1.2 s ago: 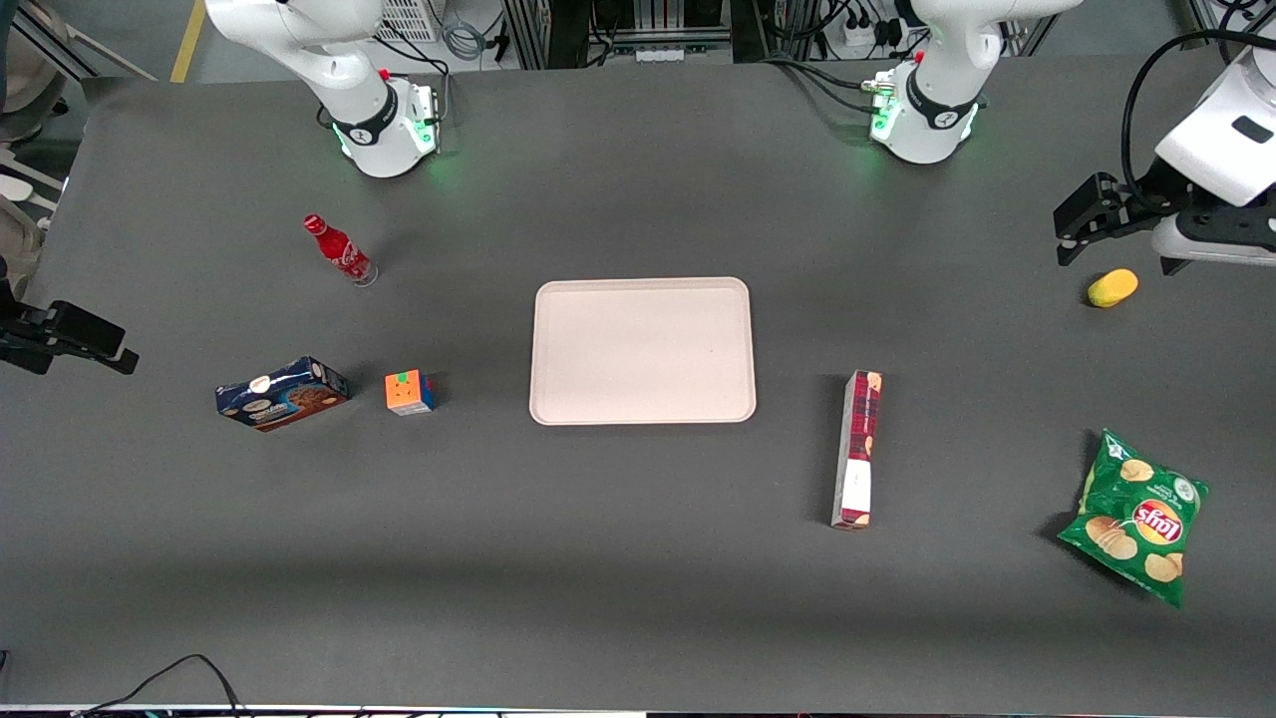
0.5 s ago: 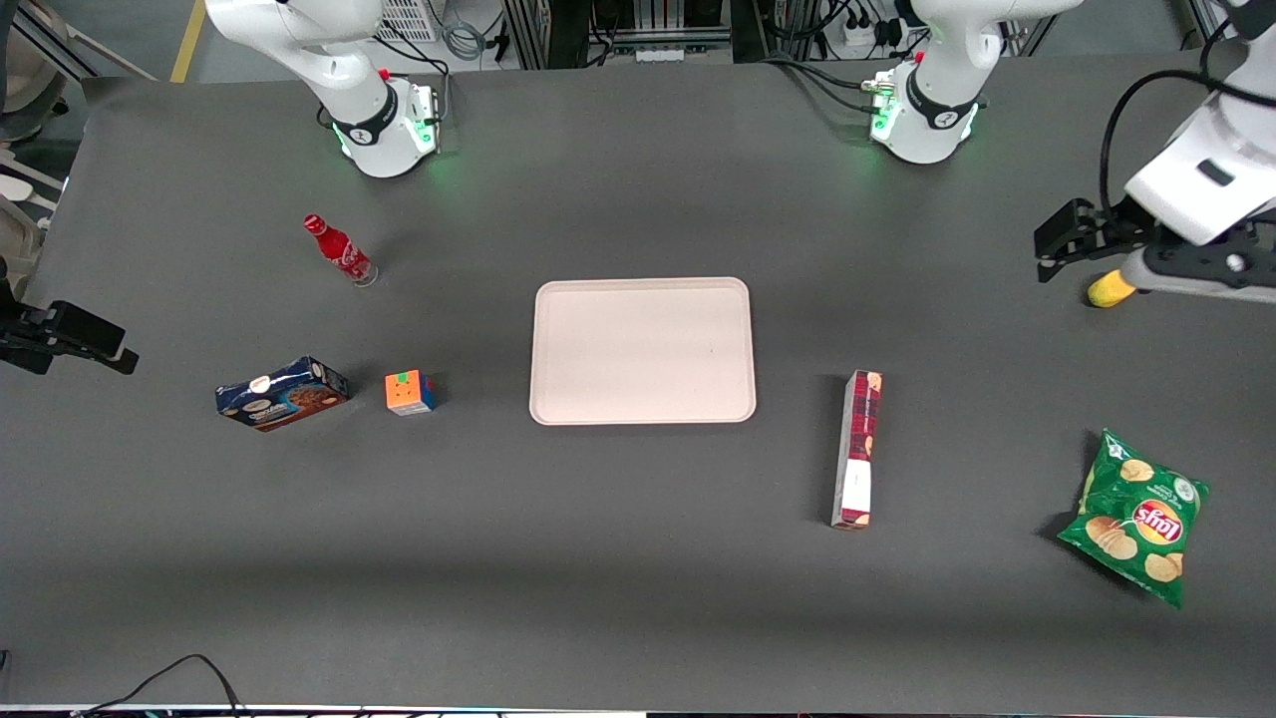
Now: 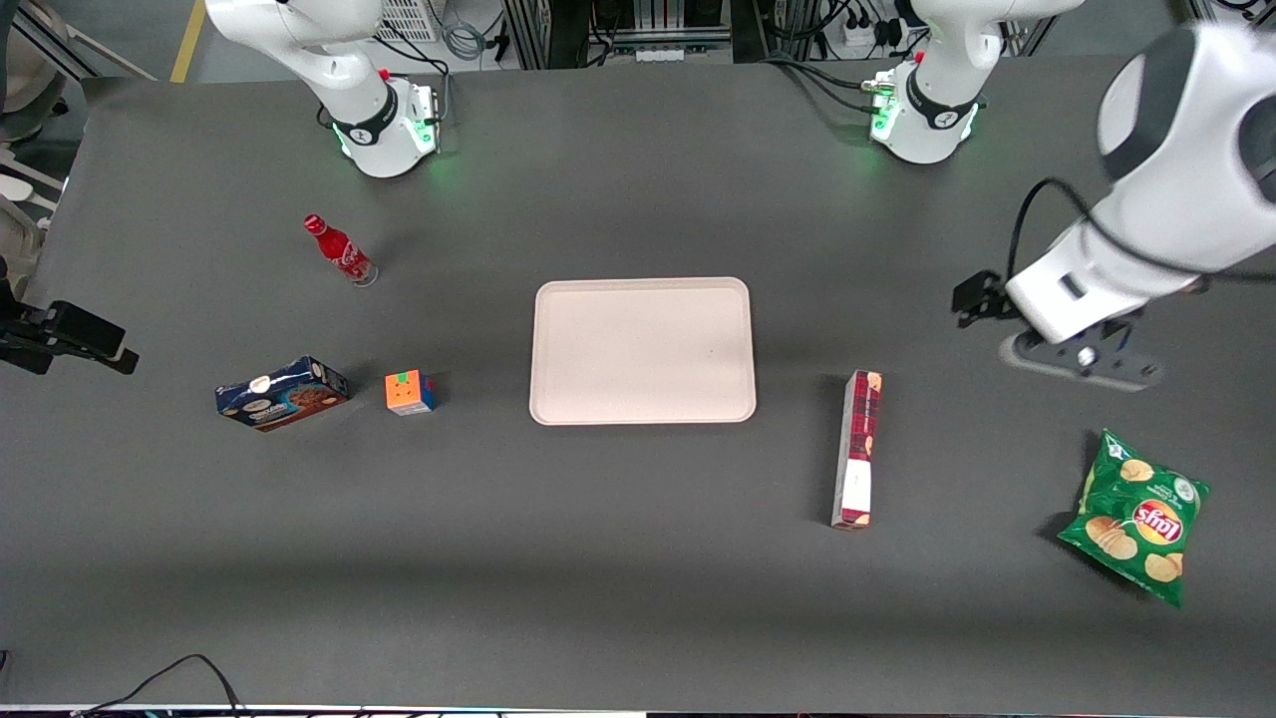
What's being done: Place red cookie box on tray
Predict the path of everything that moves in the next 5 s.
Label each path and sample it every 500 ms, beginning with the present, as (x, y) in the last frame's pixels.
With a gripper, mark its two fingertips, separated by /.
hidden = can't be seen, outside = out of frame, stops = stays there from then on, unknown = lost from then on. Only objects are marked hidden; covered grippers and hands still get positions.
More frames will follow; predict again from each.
red cookie box: (857, 449) (857, 449) (857, 449) (857, 449) (857, 449) (866, 452) (891, 451) (888, 373) (796, 335) (755, 339) (742, 338)
gripper: (969, 317)/(1048, 332) (905, 367)/(969, 383) (871, 402)/(930, 416) (840, 416)/(897, 430) (833, 429)/(884, 443) (856, 449)/(867, 452) (892, 452)/(900, 454) (885, 365)/(895, 366) (779, 321)/(788, 321) (734, 329)/(742, 329) (730, 332)/(738, 332)

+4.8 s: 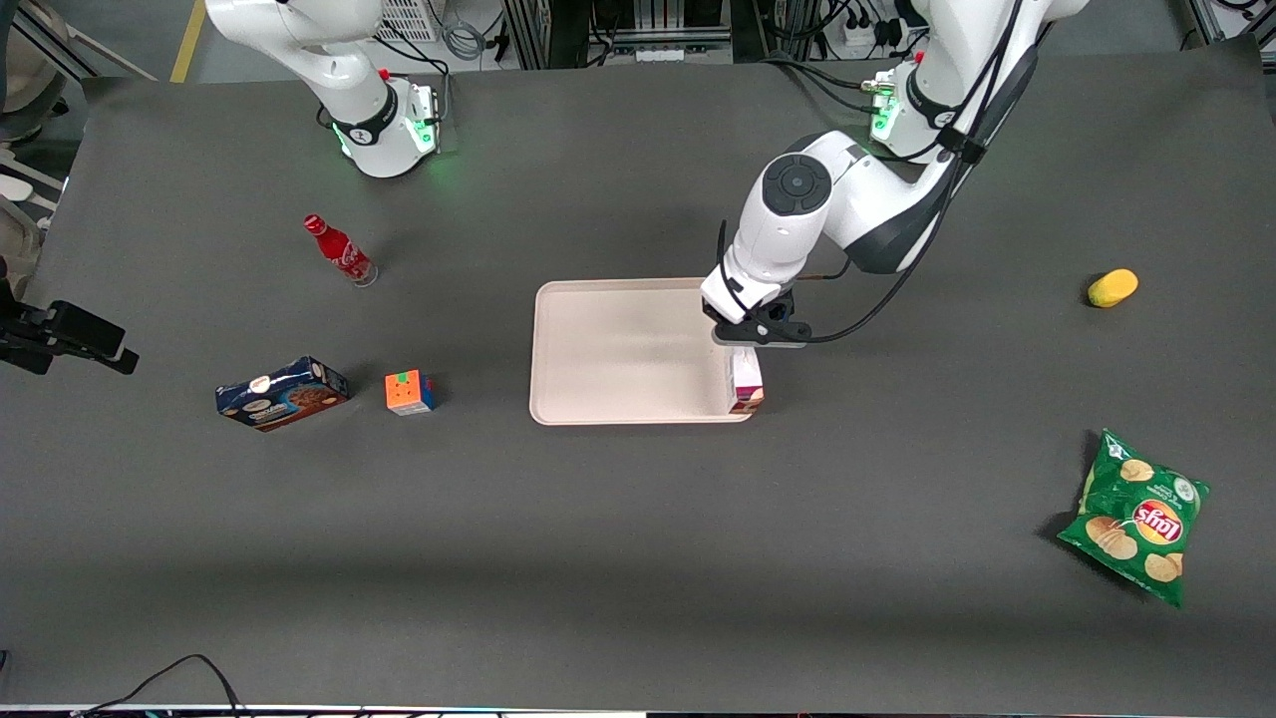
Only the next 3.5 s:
gripper: (734, 328)/(741, 329) (725, 335)/(732, 335) (722, 338)/(729, 338) (722, 337)/(729, 338) (709, 342)/(751, 343) (729, 376)/(790, 377) (879, 392)/(957, 396) (1081, 312)/(1179, 313)

